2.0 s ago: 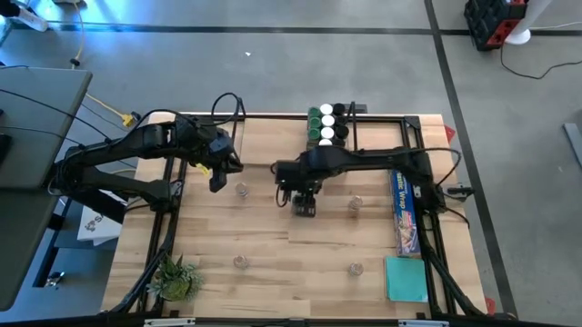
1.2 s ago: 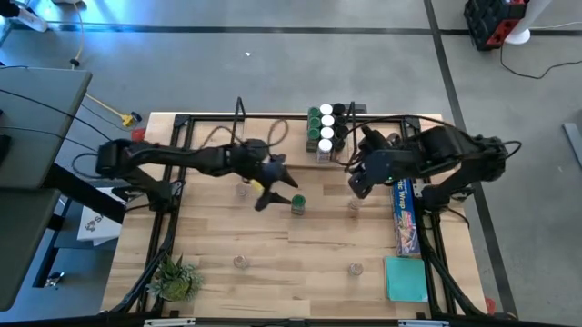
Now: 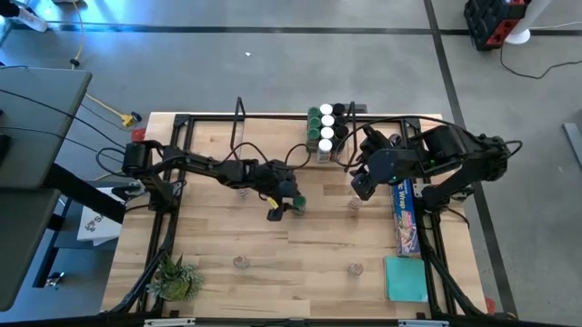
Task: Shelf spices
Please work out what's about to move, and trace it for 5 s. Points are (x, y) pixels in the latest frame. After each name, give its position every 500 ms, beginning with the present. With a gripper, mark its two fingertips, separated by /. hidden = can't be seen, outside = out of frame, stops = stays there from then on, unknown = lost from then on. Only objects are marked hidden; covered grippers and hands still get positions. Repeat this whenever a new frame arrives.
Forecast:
green-capped spice bottle: (299, 205) (308, 174) (317, 180) (318, 181) (305, 192) (289, 204) (286, 207) (287, 209) (292, 168) (288, 125) (289, 124)
robot's left gripper: (302, 196)/(299, 208) (307, 165)/(307, 172) (301, 155)/(301, 158) (314, 174)/(314, 174) (313, 179)/(313, 179) (295, 186)/(295, 187) (294, 190)/(285, 204) (286, 198)/(278, 210) (291, 172)/(294, 183) (284, 122)/(293, 132) (285, 119)/(294, 130)
robot's right gripper: (352, 173)/(362, 162) (352, 168)/(362, 157) (352, 168)/(362, 157) (352, 165)/(362, 155) (352, 169)/(362, 159) (352, 166)/(362, 155) (352, 167)/(362, 155) (352, 168)/(362, 157) (356, 172)/(364, 160) (317, 158)/(322, 148) (295, 127)/(306, 114)

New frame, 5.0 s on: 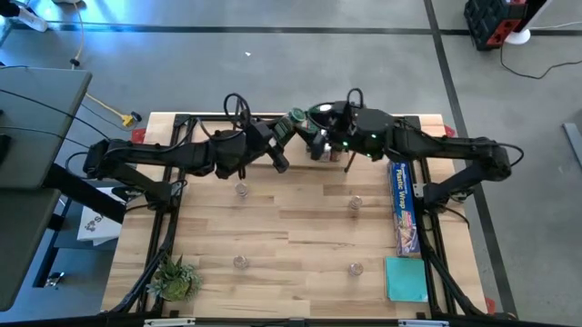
green-capped spice bottle: (289, 124) (291, 125) (301, 184) (294, 203) (288, 221) (286, 225) stops
robot's left gripper: (285, 119)/(294, 130) (283, 119)/(293, 130) (257, 149)/(265, 170) (245, 152)/(251, 173) (243, 155)/(249, 176) (245, 163)/(248, 185) (281, 193)/(274, 215) (293, 211)/(285, 230) (299, 213)/(294, 233) (302, 216)/(299, 232) (296, 214)/(296, 230)
robot's right gripper: (295, 127)/(306, 114) (285, 121)/(292, 114) (296, 178)/(298, 169) (289, 230)/(286, 220) (282, 232)/(278, 219) (289, 221)/(284, 203) (351, 172)/(357, 156) (375, 179)/(382, 166) (373, 184)/(380, 170) (373, 188)/(380, 174) (375, 191)/(381, 176)

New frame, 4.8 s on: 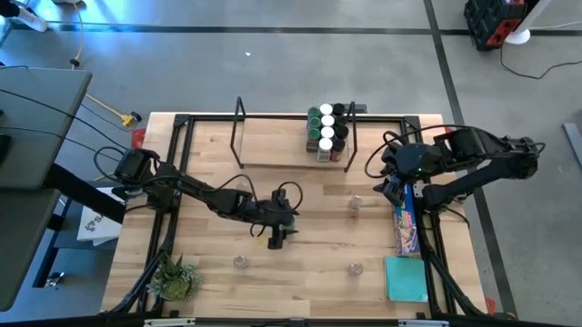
green-capped spice bottle: (286, 225) (286, 226) (288, 231) (288, 231) (289, 229) (290, 229) (292, 231) (291, 237) (292, 222) (293, 207) (295, 203)
robot's left gripper: (299, 215)/(299, 232) (296, 216)/(297, 232) (292, 220)/(292, 223) (277, 237)/(271, 246) (271, 231)/(277, 243) (274, 232)/(285, 242) (277, 227)/(287, 237) (276, 241)/(283, 248) (286, 216)/(295, 215) stops
robot's right gripper: (374, 189)/(381, 174) (375, 191)/(381, 176) (374, 186)/(381, 171) (373, 183)/(380, 168) (374, 182)/(380, 166) (385, 182)/(389, 164) (397, 174)/(402, 158) (393, 177)/(395, 160) (341, 209)/(334, 188) (306, 211)/(299, 191) (298, 208)/(294, 196)

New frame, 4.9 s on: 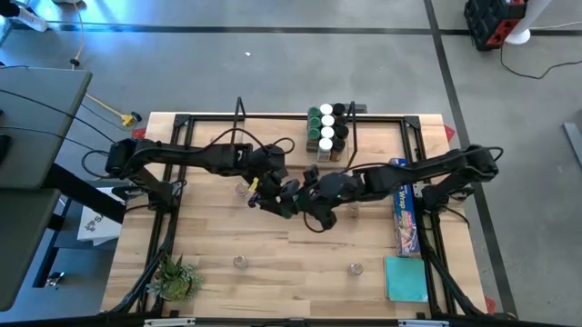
green-capped spice bottle: (294, 203) (298, 200) (303, 179) (301, 163) (300, 159) (301, 162) (301, 163) (302, 161) (304, 161) (304, 161) (306, 169)
robot's left gripper: (287, 215)/(297, 213) (288, 205)/(299, 210) (286, 150)/(293, 171) (299, 151)/(303, 171) (307, 140)/(310, 160) (309, 141)/(311, 157) (309, 146)/(309, 158) (306, 140)/(307, 156) (306, 136)/(307, 153) (310, 141)/(311, 153) (311, 149)/(311, 161)
robot's right gripper: (299, 209)/(293, 194) (306, 210)/(303, 198) (309, 188)/(308, 177) (301, 172)/(300, 162) (301, 170)/(300, 160) (301, 170)/(300, 160) (301, 175)/(300, 164) (301, 172)/(300, 161) (303, 171)/(301, 161) (302, 172)/(300, 162) (301, 176)/(300, 166)

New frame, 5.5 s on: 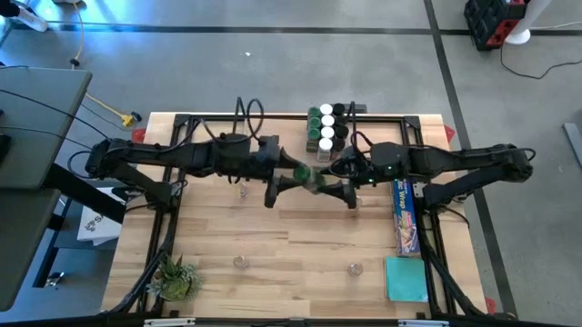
green-capped spice bottle: (309, 179) (303, 190) (305, 168) (306, 153) (306, 154) (307, 153) stops
robot's left gripper: (307, 170)/(307, 184) (300, 183)/(300, 197) (308, 158)/(308, 170) (308, 146)/(308, 158) (310, 147)/(309, 159) (311, 145)/(310, 158) (310, 141)/(310, 156) (316, 135)/(316, 151) (290, 154)/(292, 162) (297, 159)/(297, 159) (302, 152)/(302, 152)
robot's right gripper: (317, 187)/(318, 171) (325, 189)/(329, 175) (337, 185)/(342, 175) (340, 182)/(344, 174) (339, 181)/(344, 173) stops

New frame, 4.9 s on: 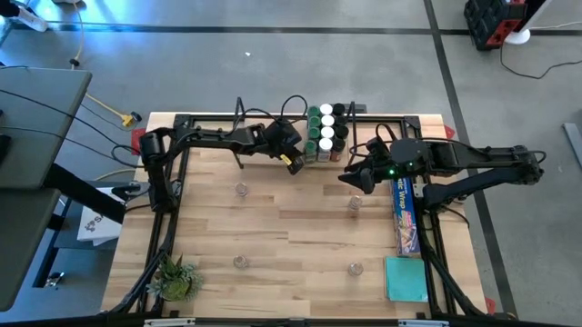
robot's left gripper: (302, 154)/(302, 154) (305, 146)/(305, 146) (298, 151)/(298, 151) (305, 157)/(305, 157) (301, 154)/(301, 154) (257, 168)/(257, 168) (235, 181)/(240, 185) (226, 185)/(238, 198) (230, 190)/(242, 201) (234, 190)/(241, 203) (235, 181)/(243, 195)
robot's right gripper: (339, 177)/(345, 169) (339, 177)/(345, 169) (339, 177)/(345, 169) (340, 177)/(346, 169) (345, 190)/(352, 180) (368, 201)/(374, 184) (372, 199)/(378, 181) (378, 199)/(385, 185) (376, 175)/(387, 165) (376, 169)/(388, 161) (375, 168)/(387, 161)

